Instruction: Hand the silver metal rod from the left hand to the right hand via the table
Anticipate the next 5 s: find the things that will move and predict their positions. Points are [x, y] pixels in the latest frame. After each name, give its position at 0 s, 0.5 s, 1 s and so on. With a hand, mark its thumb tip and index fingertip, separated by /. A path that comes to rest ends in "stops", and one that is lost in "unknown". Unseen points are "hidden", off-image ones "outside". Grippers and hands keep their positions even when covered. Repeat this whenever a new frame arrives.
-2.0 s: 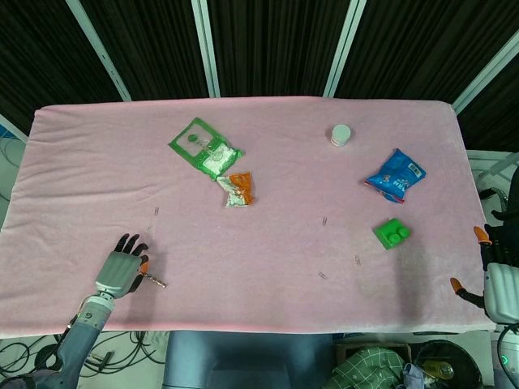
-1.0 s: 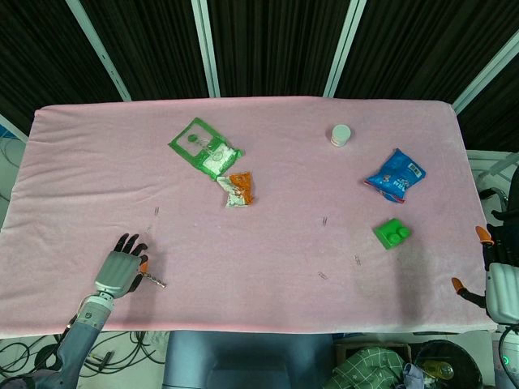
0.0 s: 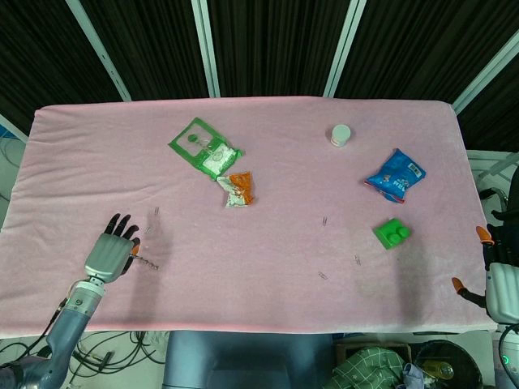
silver metal rod: [144, 261] [135, 237] [134, 223] [131, 220] [135, 219] [135, 211] [135, 200] [140, 202] [144, 203] [152, 203] [172, 208]
metal paper clip: [148, 230] [148, 230] [148, 230] [147, 230] [145, 227] [146, 218] [146, 207] [150, 209] [153, 212] [162, 212] [184, 217]
metal paper clip: [157, 211] [157, 211] [157, 211] [157, 211] [157, 211] [157, 211] [157, 211] [157, 211] [156, 208] [163, 210] [185, 215]
left robot hand: [132, 256]/[134, 253] [122, 232]/[124, 228] [124, 217]/[126, 214] [122, 215]/[125, 211] [126, 214]/[129, 210] [126, 206]/[129, 202] [126, 195]/[128, 191] [131, 197]/[135, 193] [135, 198]/[139, 194] [142, 198]/[145, 194] [161, 203]/[163, 199]

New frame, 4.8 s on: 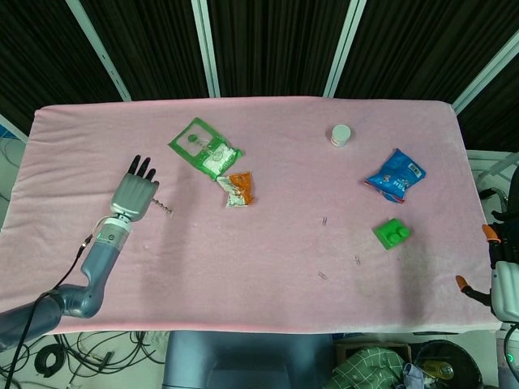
silver metal rod: [160, 204] [190, 214] [234, 215] [276, 233] [285, 238] [281, 244] stops
metal paper clip: [171, 214] [204, 222] [247, 225] [286, 244] [295, 248] [291, 254] stops
metal paper clip: [172, 212] [205, 219] [248, 222] [289, 240] [298, 243] [294, 250] stops
left robot hand: [149, 199]/[152, 195] [178, 208]/[180, 204] [223, 209]/[225, 205] [267, 229]/[270, 224] [276, 233]/[279, 229] [269, 237]/[273, 233] [258, 229]/[274, 201] [200, 204]/[220, 166] [109, 218]/[122, 177] [55, 247]/[55, 201] [42, 255]/[35, 205]
right robot hand: [457, 276]/[483, 225] [457, 277]/[483, 226] [456, 277]/[481, 227] [455, 277]/[480, 226] [457, 276]/[482, 227] [457, 277]/[482, 227] [458, 277]/[483, 226] [457, 278]/[480, 227] [451, 280]/[471, 230] [424, 273]/[439, 220] [373, 261]/[381, 218]

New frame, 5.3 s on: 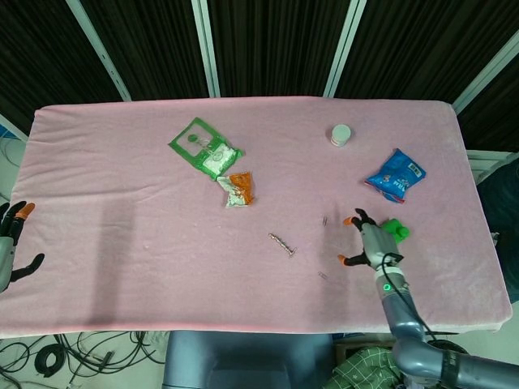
left robot hand: [42, 255]/[34, 205] [41, 253]/[30, 203] [37, 251]/[24, 200] stops
right robot hand: [339, 256]/[344, 223] [303, 239]/[309, 219] [277, 235]/[285, 220] [270, 236]/[276, 224] [270, 237]/[275, 228] [270, 237]/[275, 229] [268, 238]/[273, 230] stops

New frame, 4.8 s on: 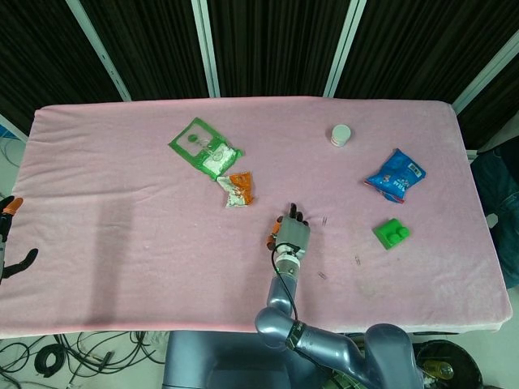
silver metal rod: [281, 244] [283, 245] [285, 246] [289, 246] [296, 245] [305, 250] [308, 257] [313, 262] [317, 260] [324, 244] [318, 220]
metal paper clip: hidden hidden hidden hidden hidden [313, 263] [317, 269] [322, 274] [325, 272] [332, 257] [325, 233]
metal paper clip: [323, 276] [323, 276] [323, 276] [323, 276] hidden hidden [323, 276] [323, 276] [324, 273] [331, 258] [324, 233]
right robot hand: [270, 237]/[273, 233] [272, 238]/[275, 234] [273, 239]/[277, 235] [277, 240]/[279, 236] [284, 241]/[287, 237] [293, 246]/[295, 242] [296, 252]/[299, 248] [301, 258]/[304, 253] [305, 254]/[308, 250] [313, 239]/[315, 235] [308, 214]/[311, 210]

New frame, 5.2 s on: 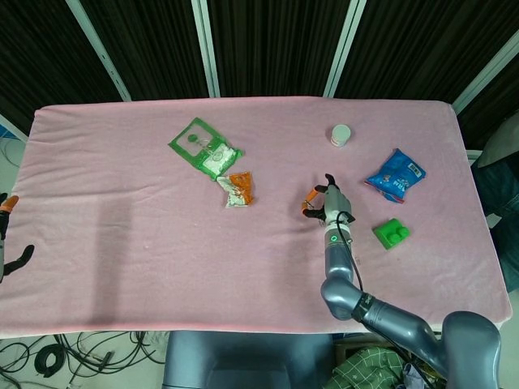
silver metal rod: [315, 209] [312, 208] [319, 208] [321, 209] [320, 210] [322, 208] [337, 216] [359, 238] [358, 248] [353, 251] [352, 251]
metal paper clip: [321, 222] [319, 221] [325, 220] [328, 221] [327, 222] [328, 221] [343, 229] [364, 251] [364, 261] [358, 263] [358, 263]
metal paper clip: [323, 220] [320, 220] [327, 220] [329, 220] [328, 221] [330, 220] [345, 228] [366, 250] [365, 260] [360, 263] [359, 263]
metal paper clip: [320, 223] [318, 222] [324, 221] [327, 222] [327, 223] [328, 222] [342, 229] [363, 253] [363, 262] [358, 265] [357, 264]
metal paper clip: [324, 221] hidden [324, 221] [327, 223] [327, 224] [328, 224] [343, 231] [364, 253] [364, 262] [359, 265] [358, 264]
right robot hand: [304, 204]/[307, 200] [302, 203]/[305, 199] [309, 203]/[312, 199] [313, 203]/[315, 199] [312, 204]/[315, 200] [313, 203]/[316, 199] [328, 211]/[331, 207] [350, 232]/[353, 228] [350, 242]/[353, 238] [345, 245]/[349, 240] [345, 244]/[348, 240]

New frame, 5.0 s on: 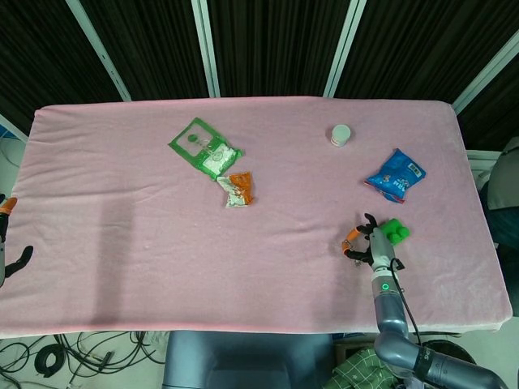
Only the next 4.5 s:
silver metal rod: [352, 251] [347, 246] [336, 239] [318, 233] [289, 234] [264, 236] [257, 240] stops
metal paper clip: [358, 263] [353, 259] [343, 252] [326, 245] [312, 245] hidden hidden hidden [269, 245] [269, 245]
metal paper clip: [359, 263] [354, 258] [344, 251] hidden hidden hidden hidden hidden [268, 241] [268, 241]
metal paper clip: [357, 264] [352, 259] [342, 253] [326, 247] [311, 246] hidden hidden hidden [271, 248] [271, 248]
metal paper clip: [358, 264] [354, 259] [343, 253] [327, 247] [313, 246] hidden hidden hidden [274, 248] [274, 248]
metal paper clip: [357, 263] [352, 259] [342, 253] [326, 247] [312, 246] hidden hidden hidden [272, 250] [272, 250]
left robot hand: [31, 247]/[16, 199] [30, 247]/[15, 198] [29, 246]/[13, 198] [26, 246]/[10, 198] [25, 246]/[8, 198] [24, 247]/[5, 199] [23, 247]/[4, 199] [23, 247]/[4, 199] [21, 247]/[2, 199] [31, 254]/[17, 205]
right robot hand: [345, 244]/[348, 240] [339, 240]/[341, 235] [327, 234]/[330, 229] [308, 229]/[311, 224] [277, 231]/[279, 227] [252, 234]/[253, 230] [246, 238]/[247, 231] [248, 241]/[250, 221] [258, 243]/[263, 196] [341, 241]/[346, 183]

